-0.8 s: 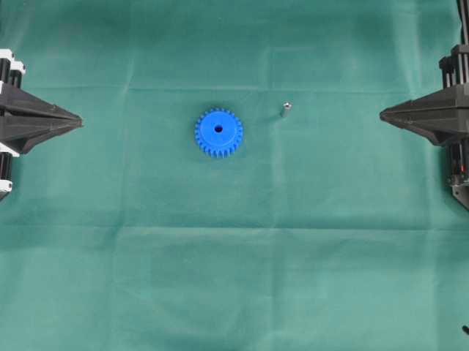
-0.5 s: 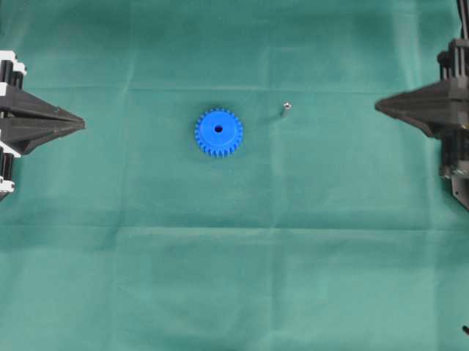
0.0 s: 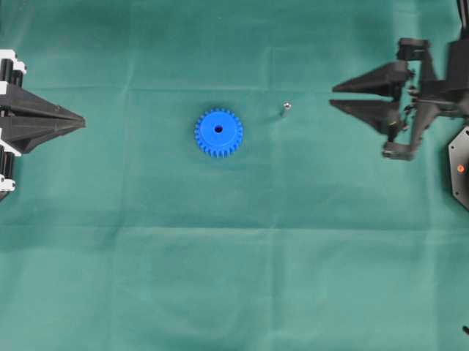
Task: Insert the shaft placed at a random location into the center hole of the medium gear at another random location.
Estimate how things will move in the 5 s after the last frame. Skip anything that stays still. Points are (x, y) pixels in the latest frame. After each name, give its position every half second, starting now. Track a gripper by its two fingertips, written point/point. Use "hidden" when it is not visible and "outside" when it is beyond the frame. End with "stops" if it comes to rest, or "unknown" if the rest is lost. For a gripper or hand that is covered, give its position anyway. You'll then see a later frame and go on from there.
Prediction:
small metal shaft: (286, 110) (286, 110) (286, 110) (286, 110) (286, 110) hidden hidden hidden (219, 124) stops
robot's right gripper: (325, 106)/(328, 82) (285, 117)/(293, 79) (275, 121)/(284, 85) (278, 105)/(280, 98) (278, 105)/(279, 99) (284, 91)/(285, 85) (280, 92)/(281, 86) (235, 110)/(236, 104) (208, 117)/(209, 111) (207, 119)/(208, 113) (205, 121)/(206, 115)

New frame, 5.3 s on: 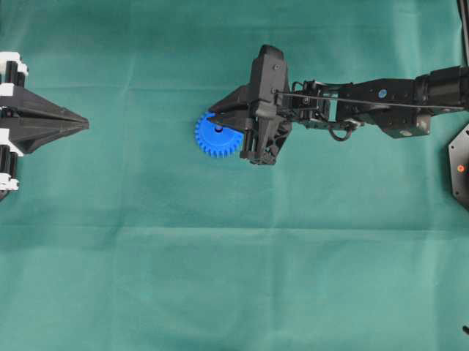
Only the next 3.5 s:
robot's right gripper: (204, 117)/(205, 111) (204, 114)/(205, 108) (202, 116)/(203, 110) (201, 115)/(202, 110) (202, 116)/(203, 110) (204, 119)/(205, 113) (206, 123)/(207, 118) (207, 126)/(208, 120)

